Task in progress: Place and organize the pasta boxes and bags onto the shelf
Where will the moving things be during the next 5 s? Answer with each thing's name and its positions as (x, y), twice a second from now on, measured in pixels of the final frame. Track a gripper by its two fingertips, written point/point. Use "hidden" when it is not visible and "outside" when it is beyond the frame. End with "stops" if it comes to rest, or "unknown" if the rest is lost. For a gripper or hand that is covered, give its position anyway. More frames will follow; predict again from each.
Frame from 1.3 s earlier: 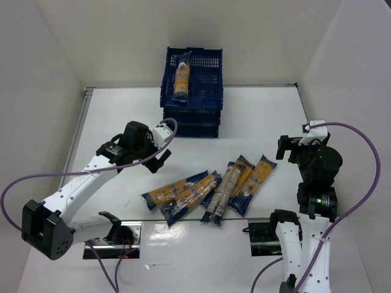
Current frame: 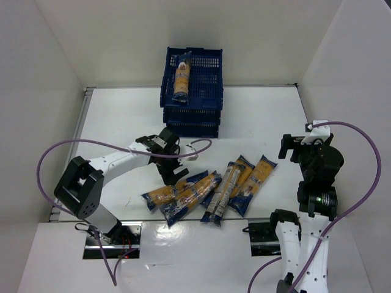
blue and yellow spaghetti bag: (175, 190) (175, 190) (175, 189) (175, 189) (174, 187) (174, 185) (172, 183) (186, 158) (202, 128) (205, 111) (201, 99)
robot's left gripper: (168, 167)/(175, 184) (177, 173)/(181, 191) (177, 178)/(179, 196) (177, 178)/(182, 195) (177, 174)/(183, 190) (176, 175)/(182, 190) (176, 180)/(178, 184) (187, 169)/(189, 174) (203, 128)/(207, 133) (203, 103)/(208, 107) (201, 92)/(207, 94)

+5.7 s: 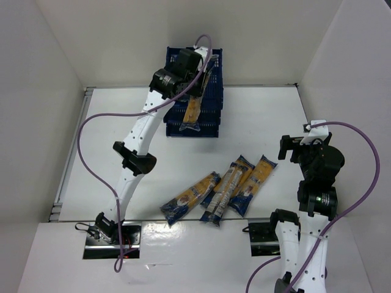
blue and yellow spaghetti bag: (198, 95) (199, 89) (193, 86) (193, 82) (194, 79) (194, 80) (194, 80) (195, 80) (197, 80) (201, 79) (203, 77)
robot's left gripper: (196, 88)/(202, 90) (197, 83)/(203, 85) (192, 80)/(199, 82) (191, 80)/(197, 81) (183, 72)/(200, 76) (183, 76)/(200, 82) (183, 86)/(199, 92) (185, 88)/(199, 94) (190, 91)/(195, 93) (194, 88)/(196, 88) (199, 85)/(201, 85)

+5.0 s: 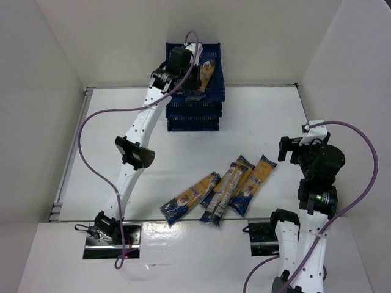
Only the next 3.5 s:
robot's left gripper: (199, 85)/(201, 85) (200, 81)/(202, 81) (202, 80)/(204, 80) (196, 82)/(216, 84) (173, 80)/(195, 83) (130, 132)/(151, 137) (105, 140)/(127, 139) (100, 135)/(122, 134)

